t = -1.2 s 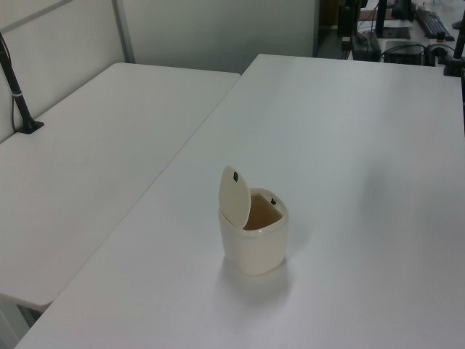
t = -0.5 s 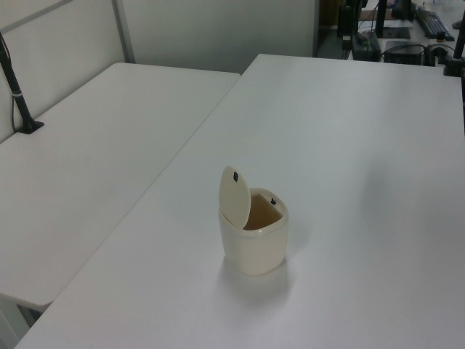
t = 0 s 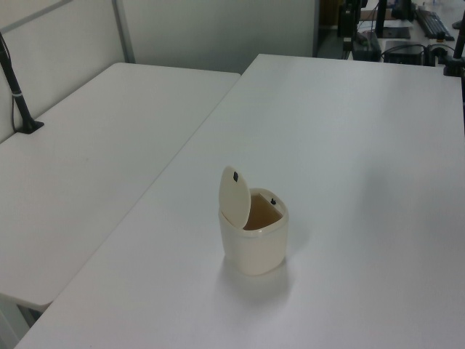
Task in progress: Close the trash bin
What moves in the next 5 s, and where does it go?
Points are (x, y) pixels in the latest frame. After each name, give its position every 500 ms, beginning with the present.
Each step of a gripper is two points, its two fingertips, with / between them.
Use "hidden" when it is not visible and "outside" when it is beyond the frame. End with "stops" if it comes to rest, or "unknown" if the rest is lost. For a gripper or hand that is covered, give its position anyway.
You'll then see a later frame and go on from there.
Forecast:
cream trash bin lid: (235, 197) (235, 197) (235, 197) (235, 197) (235, 197) (235, 197) (240, 198) (248, 201) (252, 207) stops
gripper: (352, 40)/(348, 50) (350, 47)/(349, 49) (311, 70)/(311, 70) (253, 110)/(253, 110) (224, 156)/(224, 156) (222, 182)/(222, 182) (242, 182)/(243, 183) (260, 187)/(260, 187) (265, 201)/(265, 201) (265, 203)/(265, 203) (270, 145)/(270, 145)

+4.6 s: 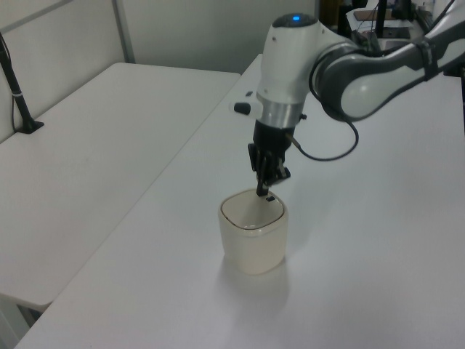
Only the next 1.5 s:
gripper: (262, 197)/(262, 197) (286, 116)/(286, 116) (331, 69)/(331, 69) (347, 57)/(345, 64)

